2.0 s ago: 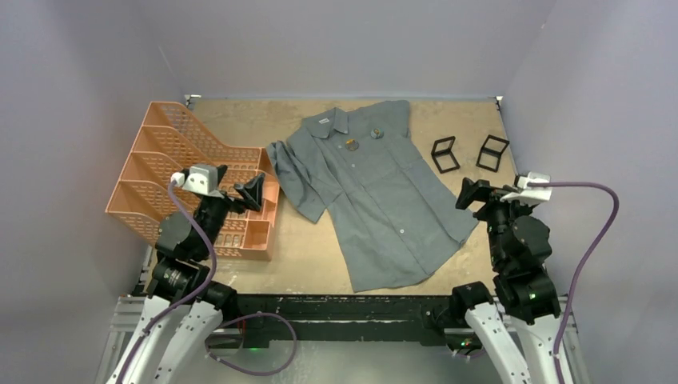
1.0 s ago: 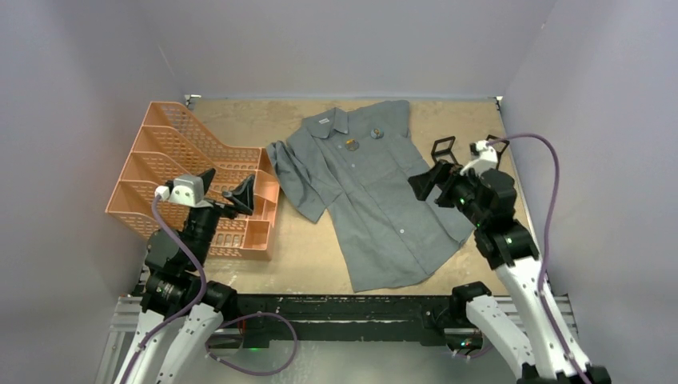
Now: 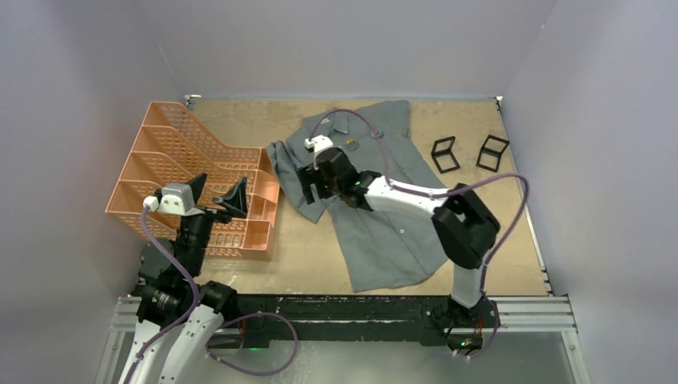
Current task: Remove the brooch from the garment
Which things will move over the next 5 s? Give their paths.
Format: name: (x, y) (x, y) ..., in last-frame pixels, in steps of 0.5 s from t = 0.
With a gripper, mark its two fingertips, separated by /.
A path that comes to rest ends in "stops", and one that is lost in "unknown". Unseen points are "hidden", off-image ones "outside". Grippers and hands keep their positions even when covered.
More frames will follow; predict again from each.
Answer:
grey button-up shirt: (377, 194) (377, 194) (376, 190) (383, 191) (392, 198) (397, 208) (396, 214) (395, 215) stops
orange-gold brooch: (351, 143) (351, 143) (350, 142) (353, 144) (357, 154) (358, 168) (358, 172) hidden hidden hidden hidden
round greenish brooch: (376, 133) (376, 133) (376, 132) (378, 134) (380, 139) (377, 149) (376, 152) hidden hidden hidden hidden
robot's left gripper: (206, 171)/(244, 176) (205, 172)/(243, 175) (205, 172)/(243, 176) (205, 172)/(243, 176) (216, 169)/(252, 172) (267, 173)/(291, 174) (308, 188)/(330, 191) (311, 205)/(332, 208) (307, 220)/(320, 221) (305, 225)/(314, 225) (302, 227)/(311, 227)
robot's right gripper: (306, 191)/(329, 179) (297, 199)/(319, 185) (319, 179)/(324, 177) (341, 188)/(343, 187) (344, 210)/(346, 209) (348, 242)/(350, 241) (357, 219)/(371, 213) (362, 192)/(377, 187) (361, 197)/(373, 193) (366, 192)/(367, 191) (364, 191)/(364, 191)

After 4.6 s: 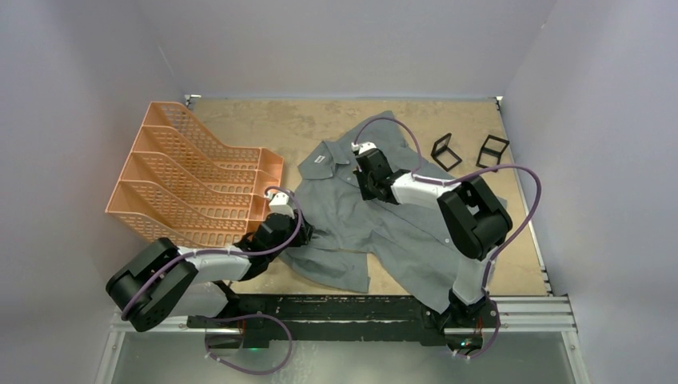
grey button-up shirt: (395, 215) (391, 221) (388, 225) (388, 226) (388, 226) (387, 226) (385, 226) stops
robot's left gripper: (304, 226)/(313, 226) (302, 226)/(311, 226) (300, 220)/(311, 220) (317, 192)/(332, 194) (340, 190)/(352, 191) (324, 198)/(334, 198) (313, 207)/(324, 206) (322, 195)/(335, 195) (318, 202)/(332, 202) (319, 184)/(332, 184) (326, 182)/(341, 185)
robot's right gripper: (366, 192)/(366, 192) (361, 194)/(361, 194) (362, 225)/(369, 222) (374, 192)/(397, 189) (386, 196)/(409, 197) (393, 200)/(417, 207) (396, 201)/(417, 214) (380, 189)/(403, 194) (372, 216)/(393, 221) (374, 223)/(395, 229) (368, 182)/(392, 184)

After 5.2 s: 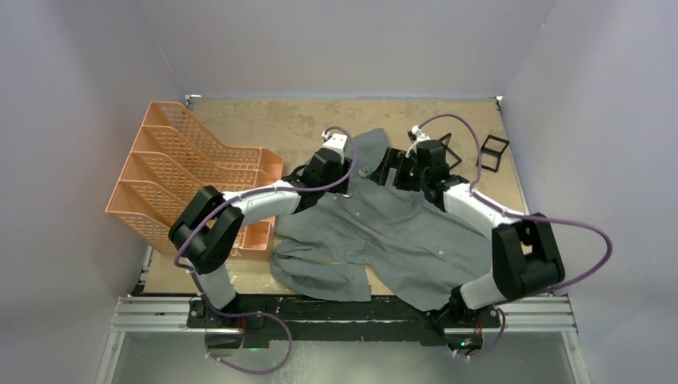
robot's left gripper: (331, 176)/(346, 180) (336, 181)/(352, 188) (340, 187)/(356, 195) (341, 189)/(355, 196) (343, 190)/(353, 195) (342, 190)/(352, 195) (350, 194)/(358, 198) (356, 195)/(364, 199) stops
robot's right gripper: (371, 177)/(394, 181) (369, 185)/(391, 188) (371, 185)/(394, 189) (372, 185)/(395, 188) (372, 185)/(395, 188) (372, 183)/(394, 187) (368, 185)/(389, 188) (367, 186)/(379, 187) (364, 195)/(368, 195) (361, 195)/(364, 196) (360, 195)/(360, 195)

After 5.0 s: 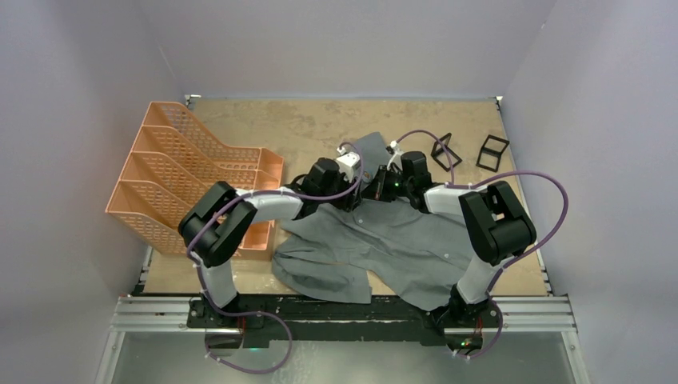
robot's left gripper: (352, 196)/(362, 202) (351, 188)/(363, 197) (351, 194)/(362, 203) (351, 194)/(360, 202) (353, 199)/(357, 202) (355, 200)/(356, 200) (348, 203)/(348, 203) (349, 201)/(350, 201) (351, 197)/(352, 197) (345, 198)/(354, 203) (350, 180)/(360, 184)

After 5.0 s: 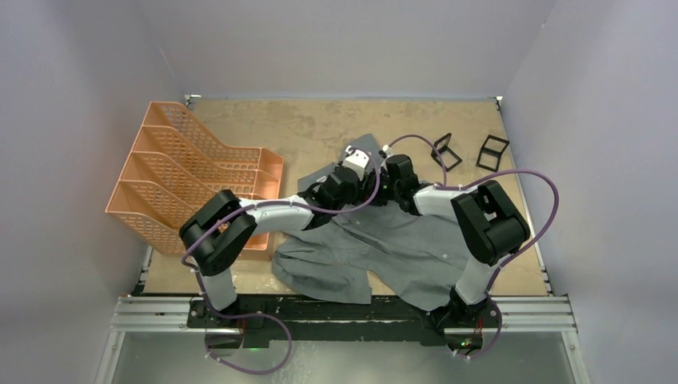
robot's left gripper: (350, 181)/(359, 185) (347, 190)/(348, 191) stops
robot's right gripper: (354, 199)/(354, 199) (353, 201)/(354, 201) (354, 202)/(355, 202) (354, 203)/(355, 203) (349, 176)/(350, 176) (350, 183)/(351, 183) (354, 193)/(358, 194) (356, 186)/(363, 187) (355, 186)/(361, 185) (352, 192)/(358, 191) (352, 200)/(361, 196)

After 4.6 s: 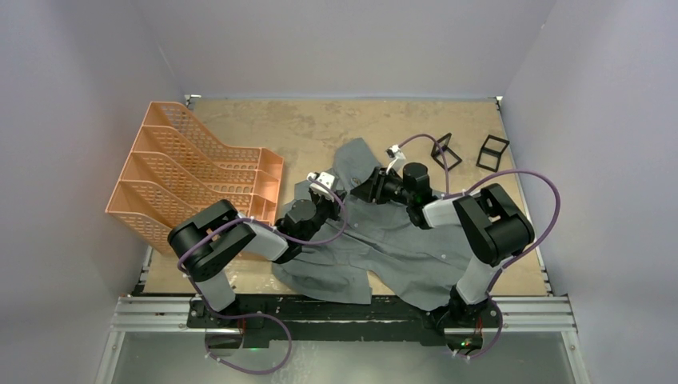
robot's right gripper: (351, 191)/(358, 190) (350, 207)/(360, 201) (348, 209)/(362, 200) (343, 213)/(357, 201) (341, 209)/(355, 196) stops

